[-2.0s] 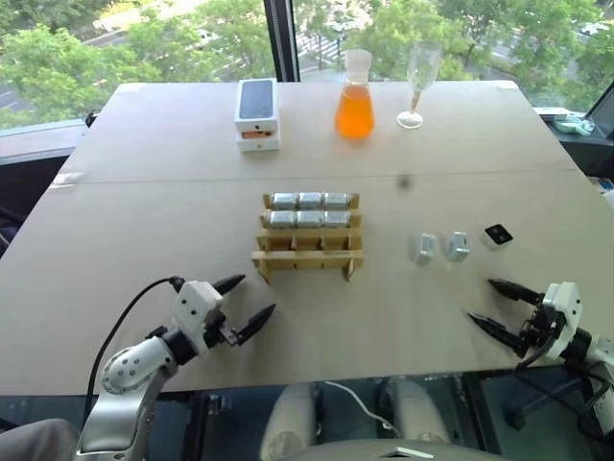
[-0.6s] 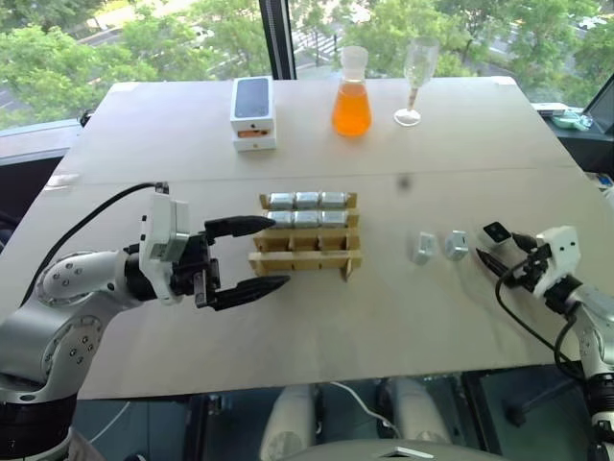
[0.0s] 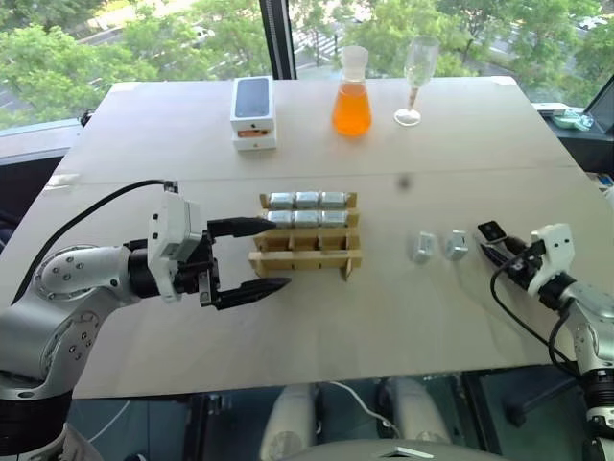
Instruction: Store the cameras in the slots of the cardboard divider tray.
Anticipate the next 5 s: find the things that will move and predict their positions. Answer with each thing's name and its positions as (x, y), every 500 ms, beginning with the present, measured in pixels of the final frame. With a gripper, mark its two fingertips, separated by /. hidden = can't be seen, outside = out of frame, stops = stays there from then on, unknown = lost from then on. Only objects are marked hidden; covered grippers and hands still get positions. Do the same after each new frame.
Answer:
small silver camera with black screen: (489, 233) (457, 206) (349, 215) (320, 231) (312, 235) (300, 230) (274, 223) (272, 227) (281, 231) (274, 237) (276, 239)
left gripper: (277, 224)/(292, 279) (285, 214)/(297, 267) (307, 191)/(316, 238) (306, 204)/(315, 240) (309, 219)/(315, 237) (295, 216)/(303, 232) (269, 210)/(277, 229) (268, 214)/(275, 234) (279, 217)/(285, 235) (272, 225)/(277, 244) (281, 214)/(283, 245)
right gripper: (497, 235)/(479, 244) (464, 203)/(451, 221) (351, 200)/(357, 226) (319, 216)/(327, 236) (313, 218)/(321, 240) (340, 214)/(342, 250) (393, 267)/(390, 302) (413, 272)/(408, 304) (421, 270)/(413, 300) (423, 268)/(413, 298) (436, 258)/(423, 285)

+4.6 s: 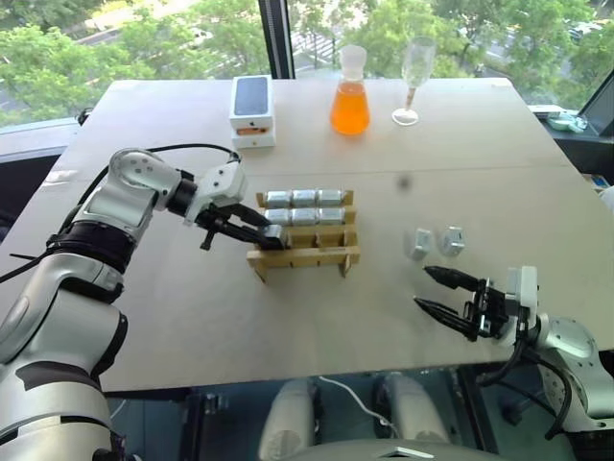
small silver camera with black screen: (274, 237) (277, 239) (278, 240) (274, 241) (271, 241) (267, 243) (264, 244) (268, 243) stops
small silver camera: (453, 241) (454, 242) (454, 242) (451, 240) (448, 239) (432, 212) (397, 193) (300, 235) stops
left gripper: (272, 225)/(277, 244) (284, 211)/(284, 246) (292, 202)/(290, 248) (289, 208)/(289, 257) (286, 214)/(288, 265) (273, 212)/(277, 261) (252, 213)/(259, 261) (208, 230)/(219, 277) (208, 230)/(221, 278) (215, 225)/(226, 273) (236, 224)/(242, 270)
right gripper: (423, 268)/(413, 298) (439, 256)/(425, 282) (452, 246)/(435, 268) (453, 245)/(436, 257) (455, 244)/(436, 246) (440, 212)/(423, 217) (406, 190)/(391, 200) (308, 227)/(302, 246) (304, 226)/(301, 247) (311, 215)/(311, 255) (361, 197)/(344, 235)

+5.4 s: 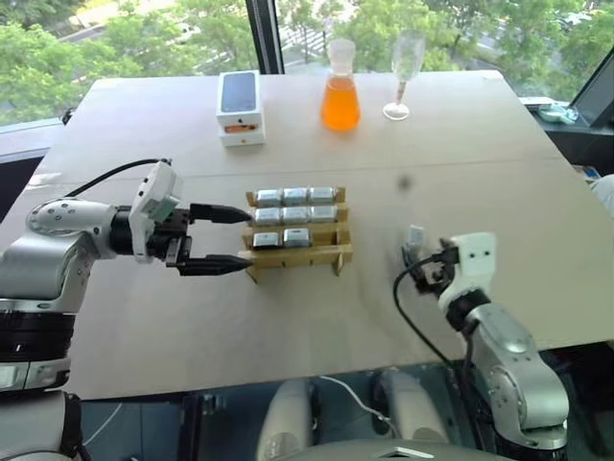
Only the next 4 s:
small silver camera: (413, 239) (416, 240) (415, 234) (343, 213) (333, 234) stops
left gripper: (253, 217)/(253, 263) (257, 218)/(257, 263) (255, 222)/(256, 266) (248, 222)/(251, 268) (238, 225)/(244, 271) (237, 225)/(244, 271) (238, 224)/(245, 270) (230, 232)/(244, 271) (215, 244)/(240, 274)
right gripper: (431, 244)/(402, 247) (426, 241)/(404, 245) (423, 236)/(407, 239) (348, 203)/(345, 226) (333, 221)/(338, 243) (330, 224)/(336, 247) (329, 223)/(334, 254) (363, 224)/(362, 267) (419, 229)/(407, 268)

